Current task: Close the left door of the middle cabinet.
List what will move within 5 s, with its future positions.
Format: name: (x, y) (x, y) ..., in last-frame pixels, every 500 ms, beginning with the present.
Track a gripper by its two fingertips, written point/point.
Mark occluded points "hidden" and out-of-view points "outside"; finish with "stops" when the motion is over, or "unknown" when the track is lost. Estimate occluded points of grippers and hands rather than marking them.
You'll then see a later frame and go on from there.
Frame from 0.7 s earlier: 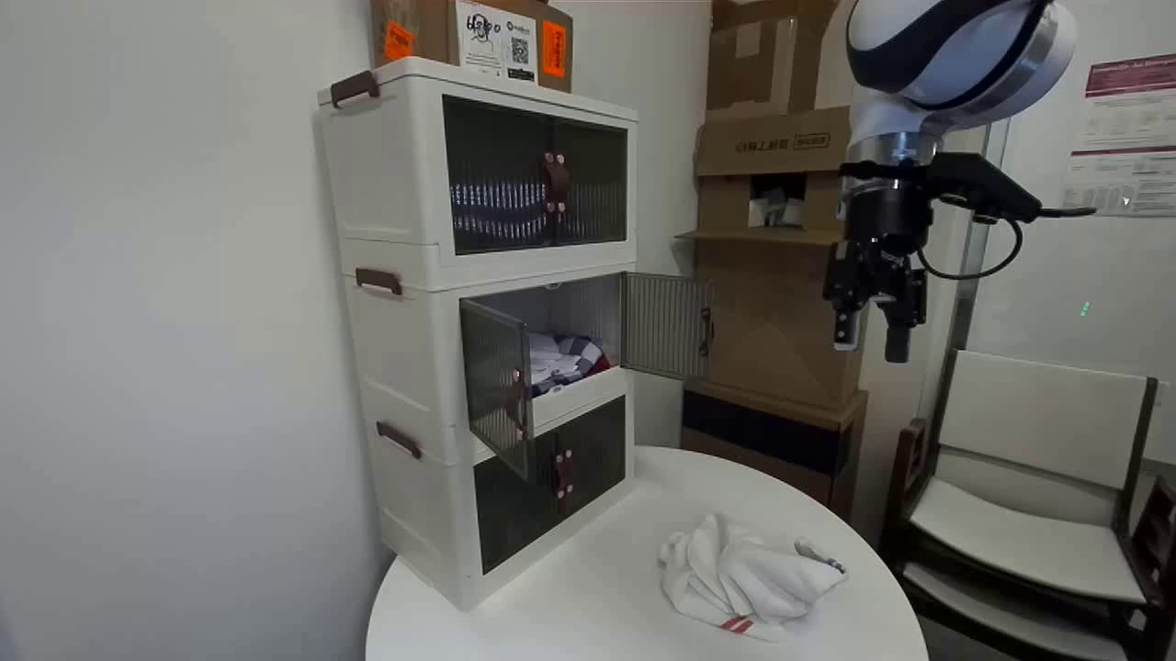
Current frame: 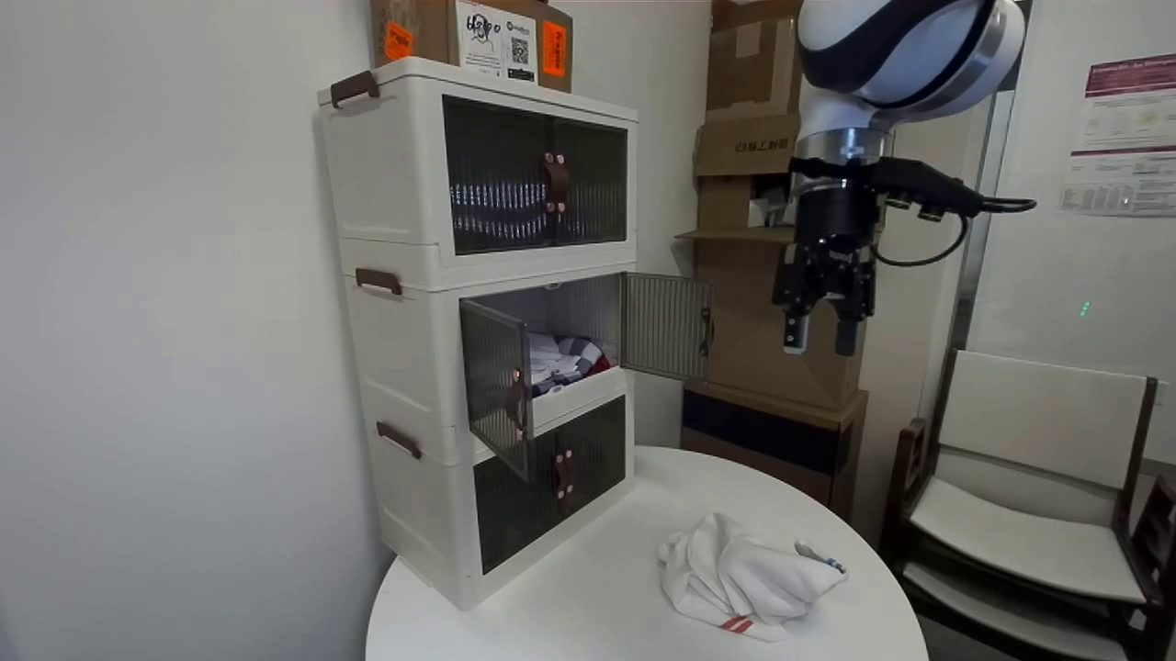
dark translucent cabinet door: (496, 387) (496, 387) (496, 387) (498, 387) (508, 380) (526, 363) (521, 356) stops
gripper: (849, 355)/(801, 355) (732, 332)/(683, 338) (651, 340)/(597, 345) (588, 336)/(526, 338) (594, 332)/(541, 351) (637, 318)/(596, 347) (644, 320)/(600, 342) (600, 362)/(548, 367) (591, 351)/(541, 354) (579, 337)/(532, 346) (552, 330)/(506, 340)

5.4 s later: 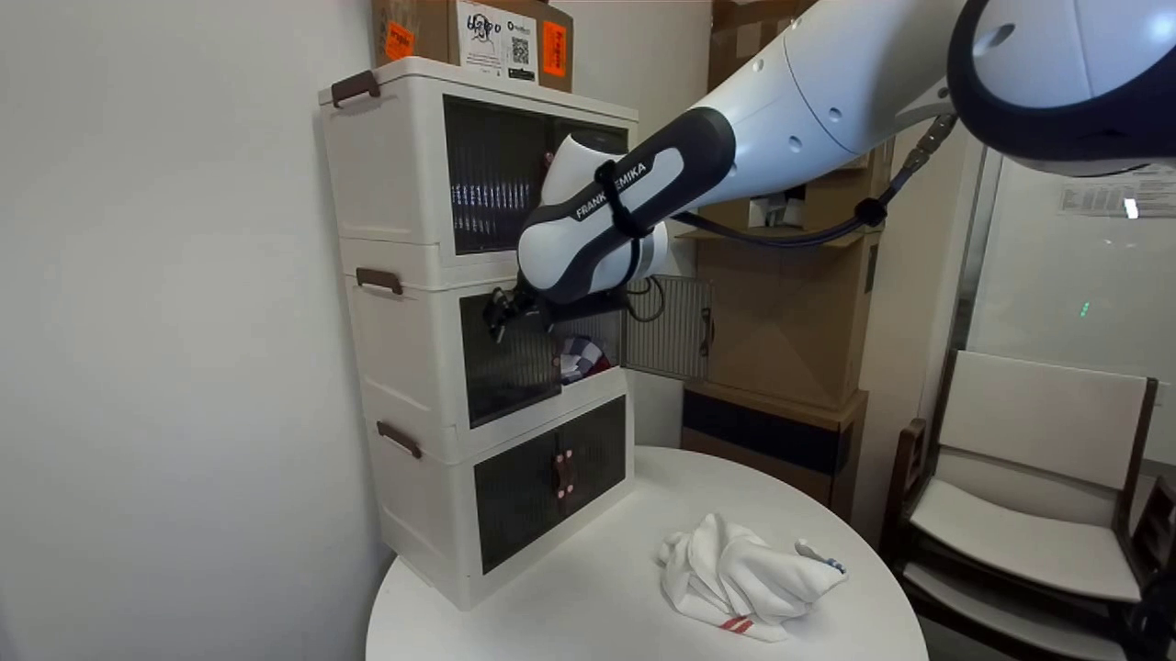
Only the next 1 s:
gripper: (543, 327)/(497, 337) (540, 330)/(494, 341) (576, 342)/(529, 349)

